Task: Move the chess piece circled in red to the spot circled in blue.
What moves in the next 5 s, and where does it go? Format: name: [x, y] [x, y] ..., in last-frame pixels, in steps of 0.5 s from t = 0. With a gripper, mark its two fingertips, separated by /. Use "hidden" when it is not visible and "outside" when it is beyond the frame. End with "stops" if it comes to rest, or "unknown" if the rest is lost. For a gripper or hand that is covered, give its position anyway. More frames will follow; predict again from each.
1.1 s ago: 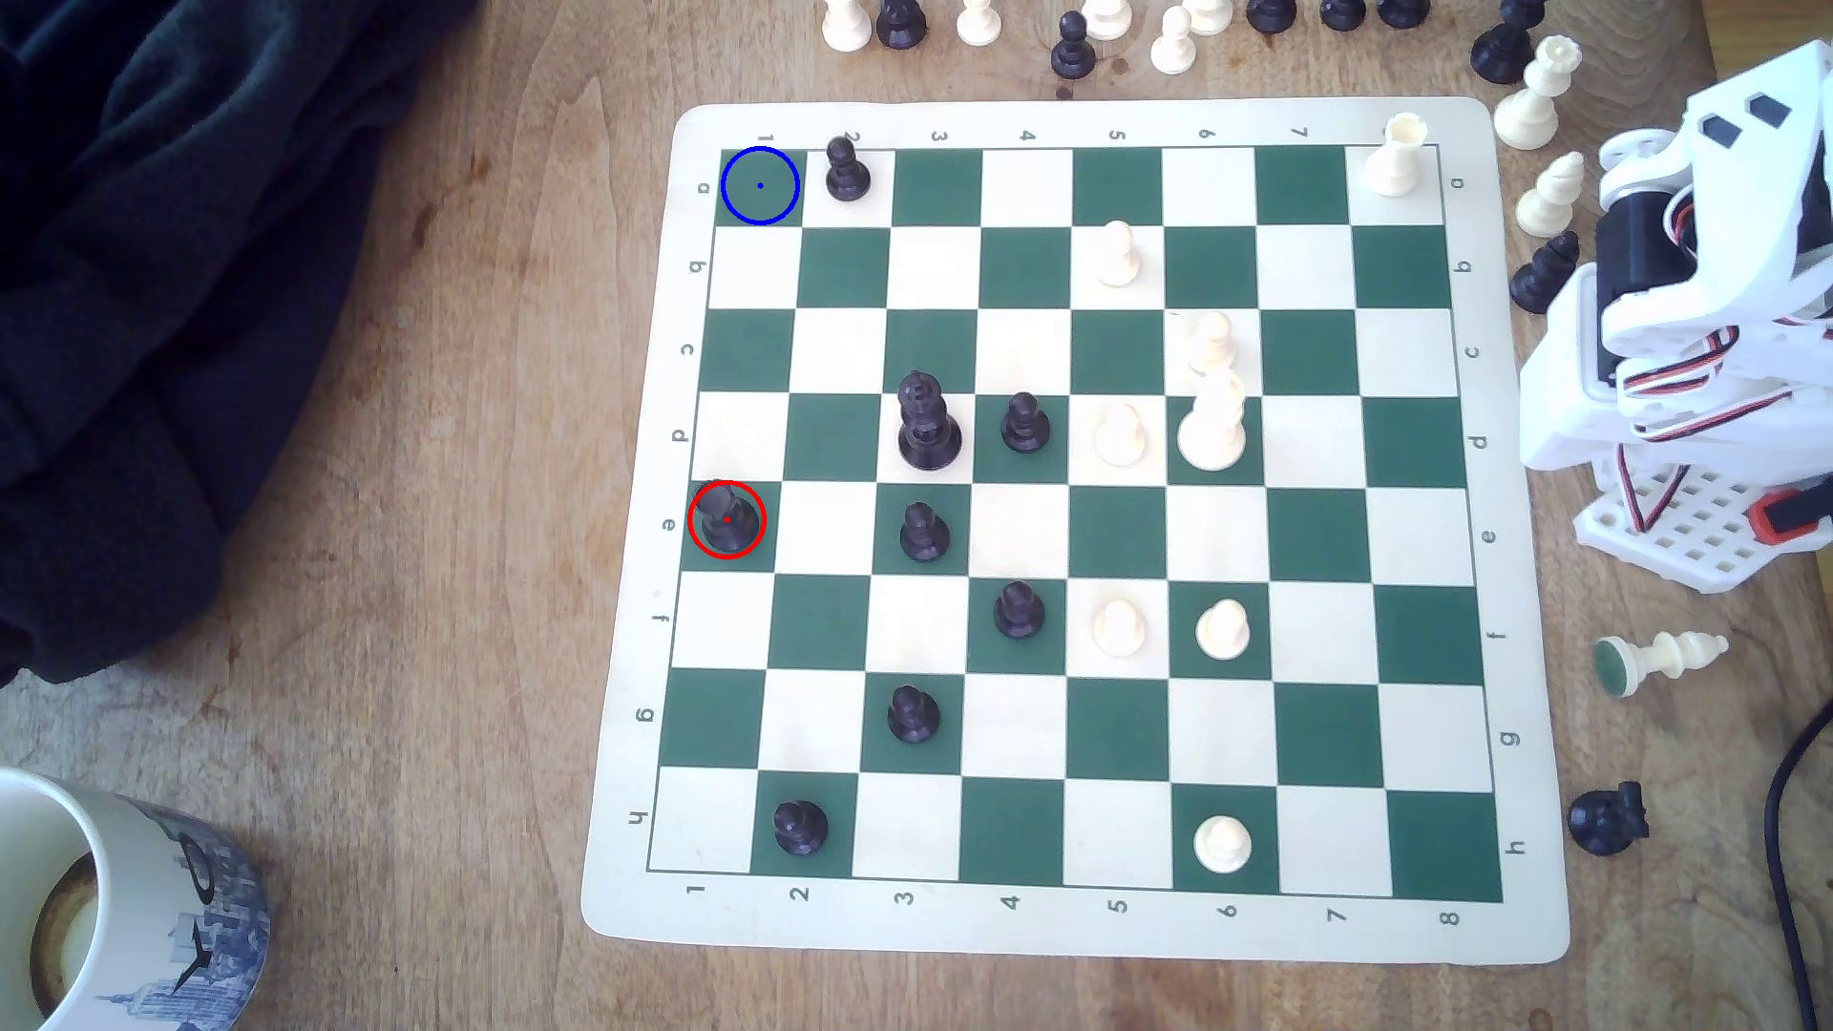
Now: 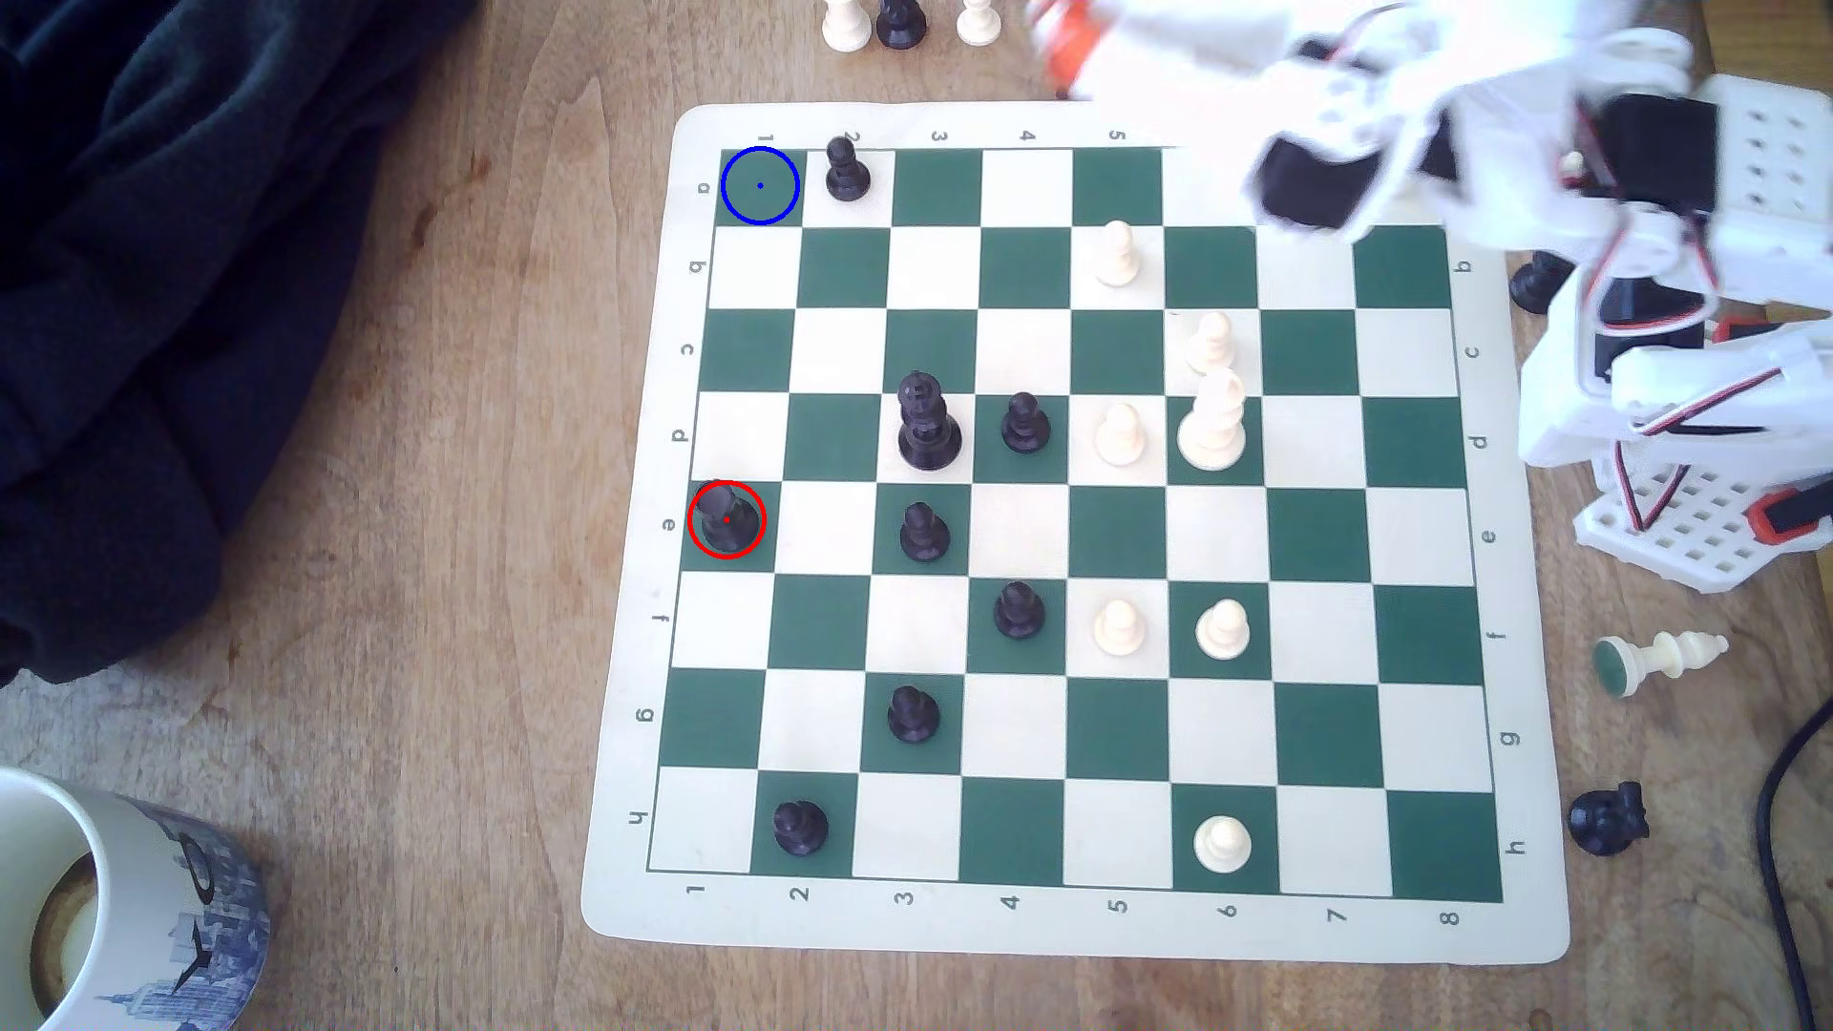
black chess piece: [728, 518] [728, 518] [728, 518] [728, 518] [728, 518] [728, 518] [728, 518] [728, 518] [719, 416] [711, 313] [718, 253]
gripper: [1023, 50]/[1023, 50] [781, 277]/[781, 276] [765, 447]/[766, 434] [698, 496]/[702, 445] [685, 482]/[691, 430] [682, 510]/[688, 453] [696, 518]/[702, 465] [697, 535]/[699, 509] [664, 523]/[666, 500] [634, 414]/[638, 390] [688, 188]/[696, 167]

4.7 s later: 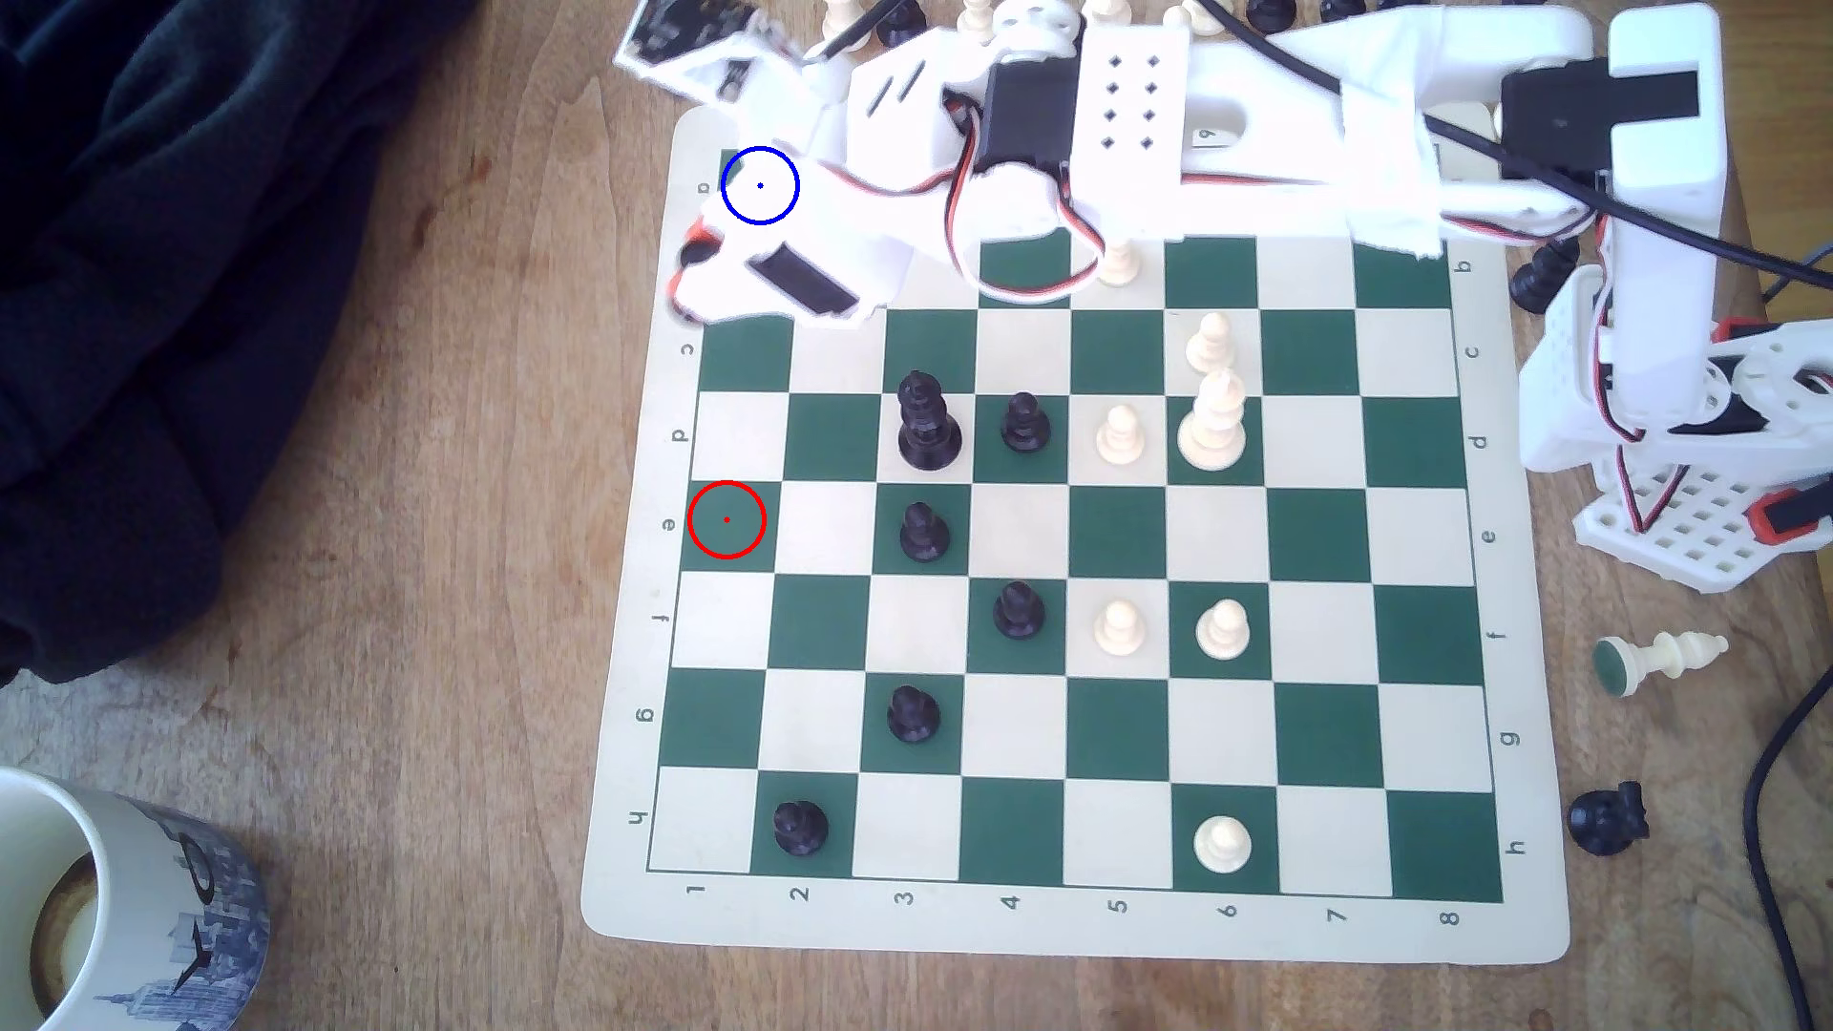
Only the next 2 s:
black chess piece: [707, 272] [725, 241] [742, 209] [759, 178] [759, 178]
gripper: [669, 298]/[675, 275] [704, 104]/[713, 84] [717, 126]/[726, 108] [724, 173]/[733, 154] [734, 180]/[742, 162]

